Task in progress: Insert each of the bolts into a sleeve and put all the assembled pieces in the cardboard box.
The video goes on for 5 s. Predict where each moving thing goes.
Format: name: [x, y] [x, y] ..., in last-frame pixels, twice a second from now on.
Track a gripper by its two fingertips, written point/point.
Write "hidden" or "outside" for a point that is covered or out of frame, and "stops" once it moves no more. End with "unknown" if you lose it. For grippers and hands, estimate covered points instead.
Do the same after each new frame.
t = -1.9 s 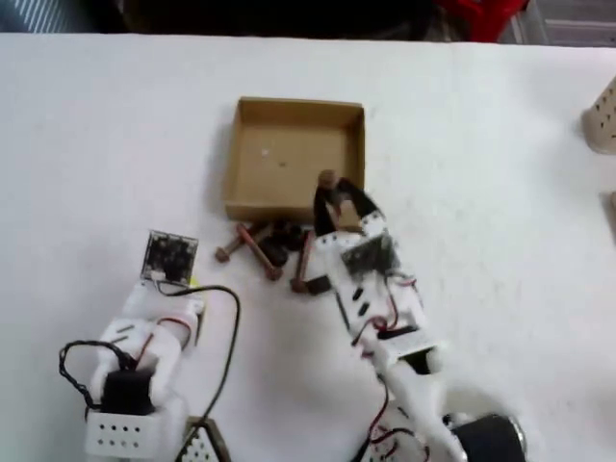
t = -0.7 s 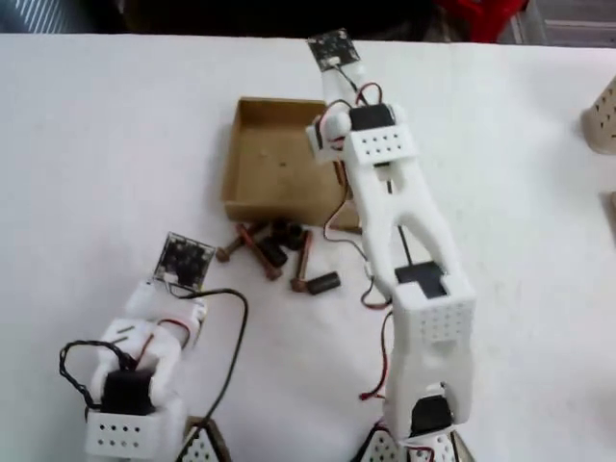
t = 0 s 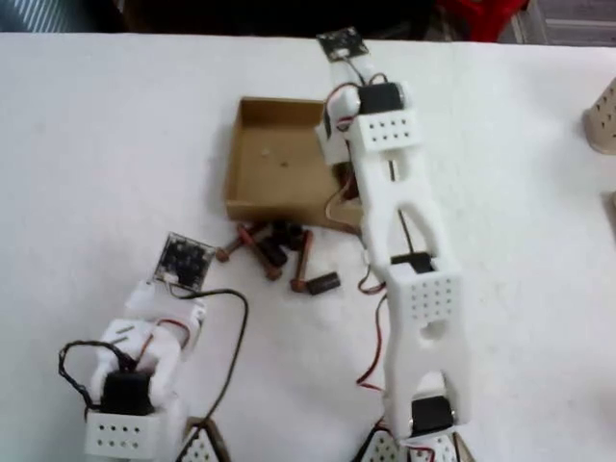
left gripper: [186, 283]/[192, 286] [186, 283]/[192, 286] [186, 283]/[192, 286] [186, 283]/[192, 286] [185, 284]/[192, 286] [188, 286]/[194, 290] [188, 286]/[194, 290] [188, 286]/[194, 290] [195, 276]/[202, 279] [207, 259]/[215, 261] [225, 235]/[234, 236]
right gripper: [334, 158]/[359, 153] [356, 148]/[380, 143] [353, 231]/[363, 216] [345, 301]/[345, 278] [325, 301]/[324, 273] [325, 294]/[320, 272] [332, 280]/[334, 262] [338, 267]/[348, 252] [368, 269]/[383, 258] [414, 281]/[432, 277] [442, 289]/[461, 288]

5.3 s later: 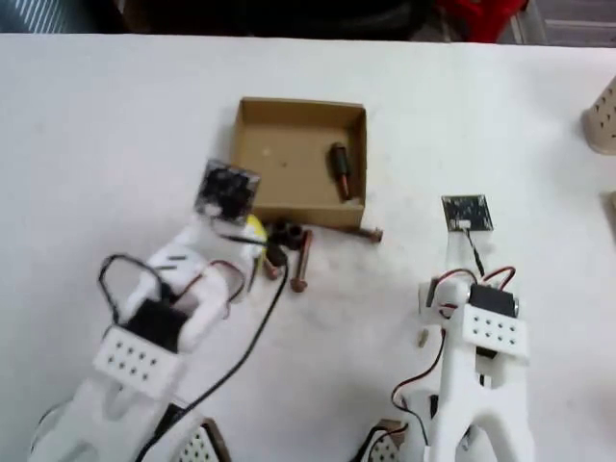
copper-coloured bolt: [302, 262] [302, 262] [303, 264] [308, 262] [312, 262] hidden [319, 329] hidden hidden [320, 295] [320, 295]
left gripper: [241, 214]/[250, 215] [295, 246]/[317, 250] [304, 253]/[335, 258] [305, 256]/[338, 255] [310, 273]/[327, 279] [314, 302]/[323, 315] [310, 312]/[319, 327] [292, 317]/[301, 330] [297, 304]/[308, 317] [303, 291]/[315, 304] [305, 285]/[325, 299]

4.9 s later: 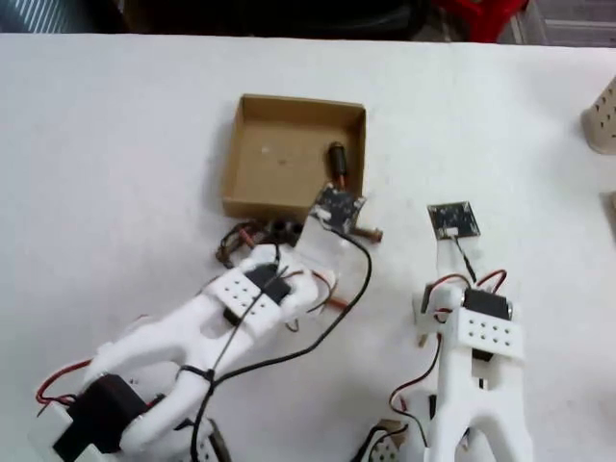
copper-coloured bolt: [320, 295] [320, 295] [320, 295] [322, 291] [328, 280] hidden [329, 275] [328, 277] [324, 282] stops
left gripper: [304, 284]/[321, 297] [309, 288]/[342, 306] [308, 288]/[328, 303] [313, 284]/[326, 294] [321, 275]/[336, 282] [322, 268]/[354, 282] [319, 264]/[352, 269] [320, 266]/[349, 268] [320, 270]/[338, 272] [319, 269]/[346, 286] [322, 266]/[350, 280]

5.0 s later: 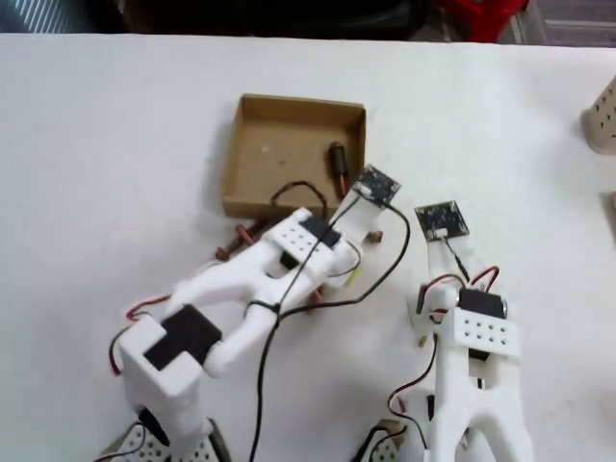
copper-coloured bolt: [323, 281] [311, 267] [297, 263] hidden hidden hidden hidden [199, 188] [205, 174] [237, 177] [265, 194]
black sleeve: hidden hidden hidden [405, 202] [394, 174] [398, 163] [383, 187] [329, 225] [293, 243] [274, 255] [275, 256]
left gripper: [322, 266]/[350, 280] [309, 259]/[320, 266] [293, 253]/[304, 259] [289, 253]/[299, 259] [289, 253]/[299, 259] [289, 253]/[299, 259] [278, 226]/[290, 230] [191, 178]/[204, 177] [195, 165]/[212, 164] [229, 168]/[250, 169] [258, 184]/[279, 186]
right gripper: [430, 293]/[449, 289] [427, 287]/[446, 283] [413, 252]/[433, 251] [394, 200]/[415, 201] [382, 171]/[404, 171] [387, 159]/[410, 161] [372, 184]/[395, 184] [319, 223]/[341, 219] [283, 244]/[305, 236] [264, 258]/[285, 247] [265, 259]/[286, 247]

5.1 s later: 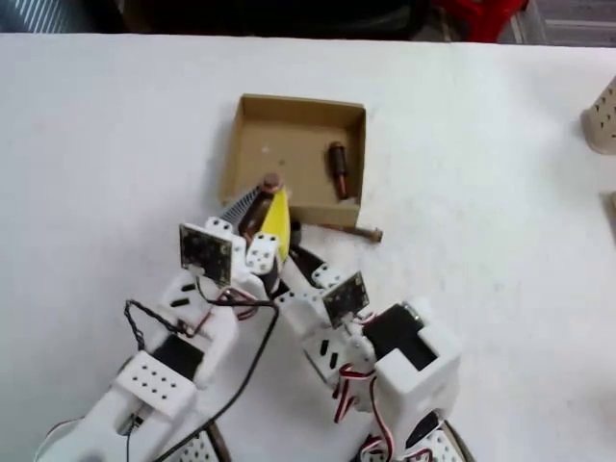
copper-coloured bolt: [268, 196] [268, 203] [268, 203] [270, 198] [274, 195] [279, 193] [275, 191] [283, 187] [292, 214] [299, 232] [301, 236]
black sleeve: [275, 256] [276, 255] [276, 253] hidden hidden hidden [290, 240] hidden hidden hidden hidden
left gripper: [261, 187]/[282, 189] [262, 194]/[283, 196] [263, 193]/[284, 195] [263, 188]/[283, 190] [265, 185]/[286, 186] [269, 183]/[289, 184] [265, 181]/[285, 180] [272, 178]/[291, 177] [283, 204]/[302, 204] [289, 221]/[313, 224] [287, 224]/[326, 235]
right gripper: [265, 259]/[286, 247] [265, 258]/[287, 246] [269, 254]/[289, 241] [271, 250]/[292, 237] [271, 250]/[292, 237] [271, 250]/[292, 237] [279, 243]/[299, 231] [279, 243]/[299, 231] [285, 240]/[305, 230] [289, 239]/[310, 230] [291, 238]/[313, 229]

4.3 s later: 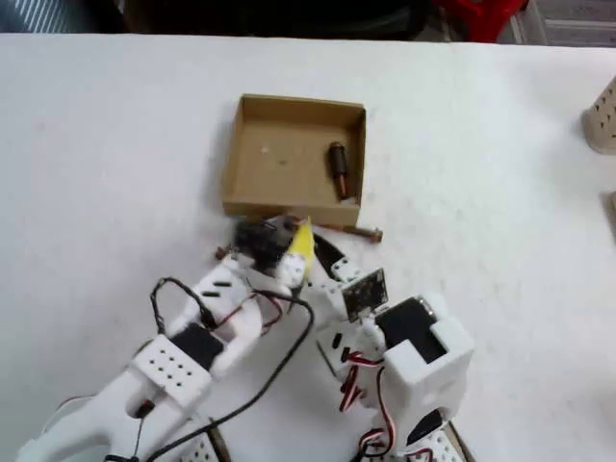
copper-coloured bolt: [297, 230] [300, 234] [303, 238] [304, 240] [305, 240] [305, 240] [318, 225] [331, 210] [345, 195] hidden hidden
black sleeve: hidden hidden [303, 239] [303, 239] [303, 239] [303, 239] [317, 223] [330, 207] [344, 192] hidden hidden
left gripper: [290, 219]/[308, 219] [288, 223]/[321, 231] [286, 226]/[334, 242] [257, 221]/[300, 236] [210, 210]/[235, 218] [163, 199]/[169, 200] [163, 228]/[170, 229] [163, 256]/[170, 258] [163, 285]/[170, 287] stops
right gripper: [288, 239]/[309, 230] [290, 238]/[312, 230] [293, 238]/[315, 229] [294, 238]/[316, 229] [294, 238]/[316, 229] [294, 238]/[316, 229] [306, 222]/[329, 216] [319, 207]/[341, 202] [332, 192]/[354, 189] [321, 181]/[342, 178] [310, 171]/[330, 167]

